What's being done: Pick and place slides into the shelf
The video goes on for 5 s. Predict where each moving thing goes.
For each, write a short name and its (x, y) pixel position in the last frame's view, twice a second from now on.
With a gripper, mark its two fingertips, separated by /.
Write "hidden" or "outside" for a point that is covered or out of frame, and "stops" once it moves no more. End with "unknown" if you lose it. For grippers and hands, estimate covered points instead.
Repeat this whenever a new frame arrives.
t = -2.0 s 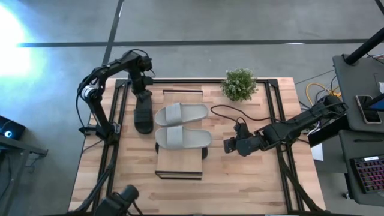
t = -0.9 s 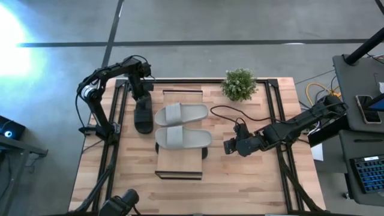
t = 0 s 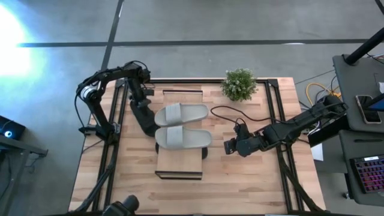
black slide sandal: (145, 117) (145, 117) (144, 116) (136, 111) (132, 86) (147, 72) (173, 85) (190, 94) (200, 95) (204, 98) (205, 100)
robot's left gripper: (145, 114)/(146, 115) (146, 117)/(148, 118) (147, 121)/(147, 122) (135, 116)/(135, 116) (132, 96)/(132, 96) (148, 72)/(148, 72) (173, 99)/(173, 99) (190, 99)/(190, 99) (199, 104)/(199, 104) (200, 105)/(200, 105) (203, 112)/(203, 112)
robot's right gripper: (226, 144)/(226, 144) (226, 143)/(226, 143) (226, 143)/(226, 143) (226, 143)/(226, 143) (226, 141)/(226, 141) (224, 131)/(224, 131) (221, 122)/(221, 122) (222, 116)/(223, 115) (216, 113)/(221, 111) (216, 108)/(220, 107) (211, 107)/(216, 107)

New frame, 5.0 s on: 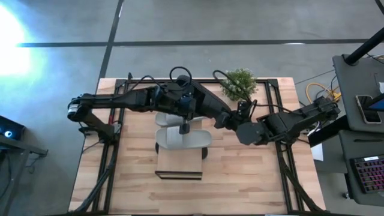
black slide sandal: (205, 100) (204, 101) (209, 98) (241, 129) (258, 149) (258, 160) (248, 159) (245, 153) (244, 146) (244, 142) (244, 142)
robot's left gripper: (203, 112)/(203, 112) (202, 111)/(202, 113) (186, 97)/(187, 107) (149, 99)/(152, 109) (147, 114)/(148, 123) (147, 114)/(148, 123) (147, 114)/(148, 123) (147, 114)/(148, 123) (147, 114)/(148, 123) (147, 113)/(149, 122) (146, 104)/(148, 114)
robot's right gripper: (211, 107)/(216, 107) (214, 107)/(214, 107) (216, 107)/(216, 107) (246, 128)/(246, 128) (262, 141)/(263, 141) (265, 152)/(265, 152) (254, 156)/(254, 156) (248, 150)/(254, 148) (250, 131)/(258, 130) (262, 143)/(269, 143) (261, 149)/(262, 149)

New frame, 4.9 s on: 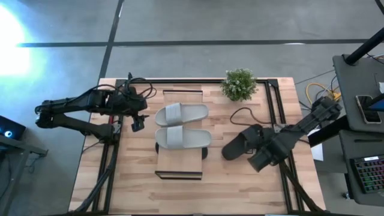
robot's left gripper: (146, 105)/(148, 115) (149, 117)/(150, 126) (135, 112)/(136, 120) (134, 109)/(133, 116) (138, 112)/(138, 120) (148, 120)/(147, 127) (152, 124)/(151, 131) (151, 125)/(149, 133) (153, 130)/(151, 139) stops
robot's right gripper: (261, 147)/(262, 147) (256, 151)/(256, 151) (253, 148)/(253, 148) (248, 145)/(249, 145) (249, 148)/(249, 148) (249, 159)/(250, 159) (251, 164)/(252, 164) (252, 164)/(252, 164) (254, 159)/(255, 159) (247, 151)/(247, 151) (257, 141)/(257, 141)

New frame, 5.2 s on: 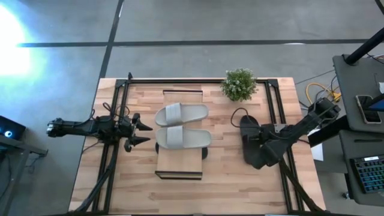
robot's right gripper: (265, 133)/(265, 132) (249, 142)/(250, 142) (260, 138)/(260, 138) (261, 130)/(261, 130) (247, 138)/(248, 139) (228, 131)/(234, 133) (215, 127)/(220, 129) (228, 130)/(233, 127) (266, 169)/(252, 152) (237, 179)/(228, 163) (210, 142)/(207, 132)

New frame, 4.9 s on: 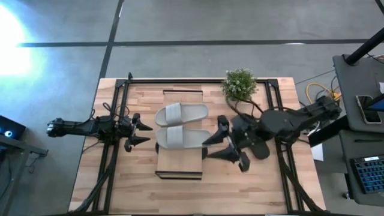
black slide sandal: (253, 136) (253, 136) (253, 136) (253, 136) (253, 136) (253, 136) (254, 133) (243, 139) (237, 139) (235, 140) (233, 142)
robot's right gripper: (207, 155)/(203, 144) (232, 112)/(233, 109) (242, 129)/(246, 132) (248, 133)/(254, 136) (247, 132)/(253, 135) (247, 128)/(253, 132) (249, 127)/(250, 127) (233, 134)/(234, 134) (230, 140)/(230, 140) (229, 143)/(229, 142) (228, 144)/(232, 143)

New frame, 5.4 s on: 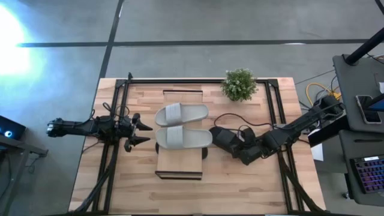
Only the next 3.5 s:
black slide sandal: (232, 143) (232, 143) (232, 143) (228, 141) (220, 136) (211, 131) (207, 130) (202, 129)
robot's right gripper: (235, 147)/(240, 146) (248, 161)/(248, 161) (257, 164)/(257, 164) (249, 159)/(249, 159) (243, 146)/(243, 146) (231, 138)/(231, 138) (234, 137)/(234, 137) (233, 130)/(233, 130)

